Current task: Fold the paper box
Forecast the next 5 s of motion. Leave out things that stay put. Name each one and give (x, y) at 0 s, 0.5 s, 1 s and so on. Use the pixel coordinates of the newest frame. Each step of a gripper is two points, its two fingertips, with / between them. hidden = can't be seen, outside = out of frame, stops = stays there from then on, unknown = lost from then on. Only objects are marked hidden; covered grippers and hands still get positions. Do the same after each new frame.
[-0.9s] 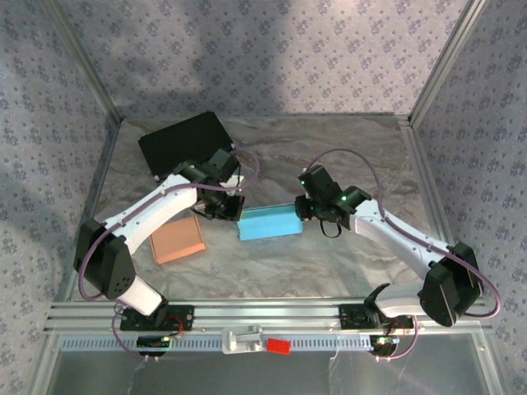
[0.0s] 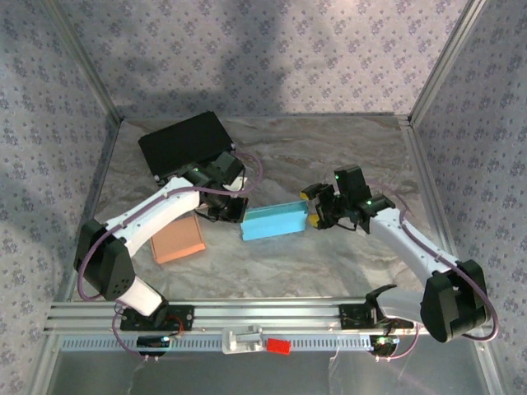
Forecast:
blue paper box: (274, 221) (274, 221) (274, 221) (272, 221) (272, 221) (272, 222) (275, 224) (277, 231) stops
robot's left gripper: (239, 220)/(240, 220) (239, 220)/(240, 220) (234, 222)/(242, 222) (229, 211)/(241, 207) (235, 222)/(243, 218) (237, 222)/(242, 220) (240, 223)/(244, 221) (241, 258)/(246, 258) (227, 207)/(247, 203) (144, 195)/(174, 181) (128, 205)/(160, 195)
robot's right gripper: (302, 197)/(309, 216) (304, 200)/(309, 213) (305, 203)/(308, 211) (303, 203)/(307, 211) (303, 203)/(306, 211) (303, 204)/(306, 212) (303, 206)/(308, 213) (315, 245)/(321, 252) (329, 195)/(353, 214) (372, 197)/(403, 209) (357, 197)/(386, 201)

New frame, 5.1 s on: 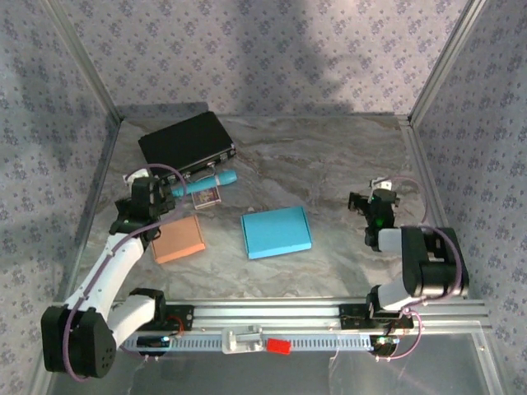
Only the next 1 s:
robot's left gripper: (130, 202)/(161, 193) (140, 204)/(168, 197) (146, 198)/(174, 193)

